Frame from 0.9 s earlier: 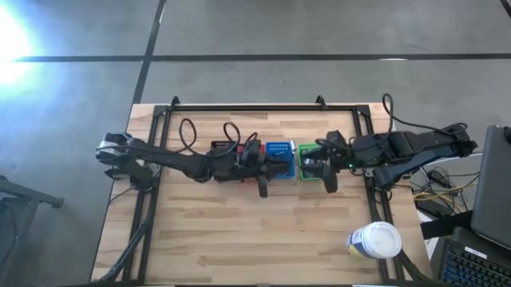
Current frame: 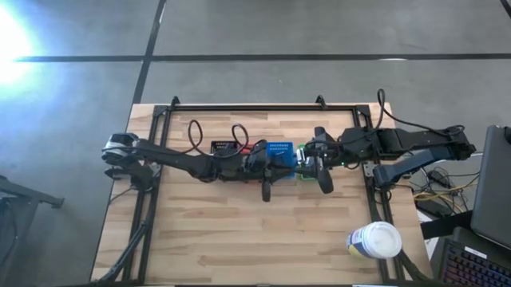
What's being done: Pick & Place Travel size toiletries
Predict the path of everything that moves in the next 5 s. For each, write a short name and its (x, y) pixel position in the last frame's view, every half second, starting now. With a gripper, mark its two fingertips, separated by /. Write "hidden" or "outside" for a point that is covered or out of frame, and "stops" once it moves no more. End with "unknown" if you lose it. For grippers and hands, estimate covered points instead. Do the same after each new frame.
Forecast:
small blue toothpaste tube: (302, 160) (297, 159) (292, 157) (291, 155) (285, 161) stops
robot's left gripper: (291, 165)/(291, 167) (292, 164)/(292, 165) (286, 163)/(289, 170) (255, 164)/(262, 175) (235, 158)/(241, 168) (227, 146)/(233, 154) (227, 148)/(233, 153) (227, 151)/(226, 160) (213, 152)/(210, 161) (208, 156)/(207, 165) (206, 149)/(204, 151)
robot's right gripper: (293, 171)/(293, 158) (292, 165)/(292, 162) (287, 165)/(287, 164) (287, 154)/(287, 153) (275, 160)/(277, 159) (275, 153)/(279, 150) (298, 140)/(301, 132) (345, 166)/(339, 155) (340, 175)/(332, 163) (322, 172)/(320, 161) (319, 174)/(318, 162)

